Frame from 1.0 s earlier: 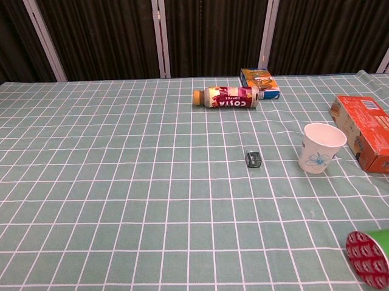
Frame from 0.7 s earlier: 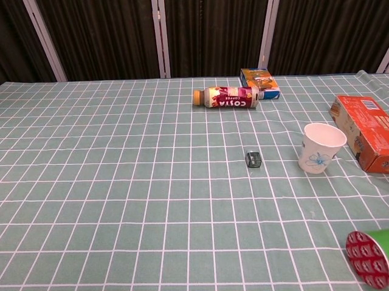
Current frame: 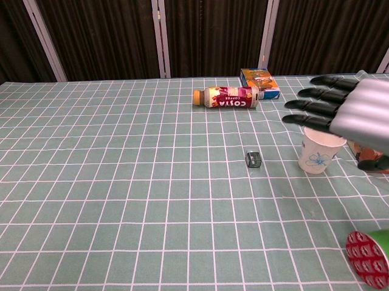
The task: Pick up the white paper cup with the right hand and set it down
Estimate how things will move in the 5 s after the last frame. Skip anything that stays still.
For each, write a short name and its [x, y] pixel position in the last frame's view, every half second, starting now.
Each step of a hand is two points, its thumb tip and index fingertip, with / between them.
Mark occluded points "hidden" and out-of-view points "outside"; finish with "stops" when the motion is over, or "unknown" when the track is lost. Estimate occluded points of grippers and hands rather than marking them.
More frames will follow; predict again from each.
white paper cup with flower print: [320, 148] [320, 148] [320, 148] [318, 145] [310, 150] [302, 170] [300, 177] [298, 176] [298, 176] [296, 178] [277, 153]
right five-fingered robot hand: [359, 165]/[283, 119] [331, 174]/[261, 149] [330, 166]/[282, 147] [323, 158]/[290, 141] [317, 161]/[281, 139] [311, 186]/[268, 149] [321, 202]/[258, 156] [318, 209]/[241, 178] [308, 201]/[244, 179] [294, 197]/[255, 183] [278, 172]/[239, 145]

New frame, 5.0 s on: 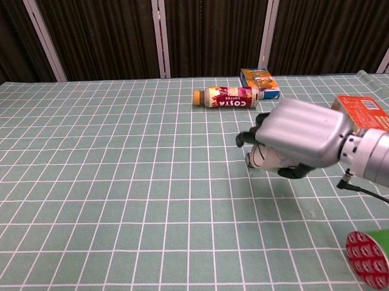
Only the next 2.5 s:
white paper cup with flower print: [277, 153] [245, 119] [246, 123] [253, 134] [257, 144] [261, 151]
right five-fingered robot hand: [278, 172]/[239, 145] [232, 127]/[221, 92] [233, 132]/[225, 98] [241, 142]/[232, 108] [245, 153]/[233, 111] [250, 154]/[233, 102]

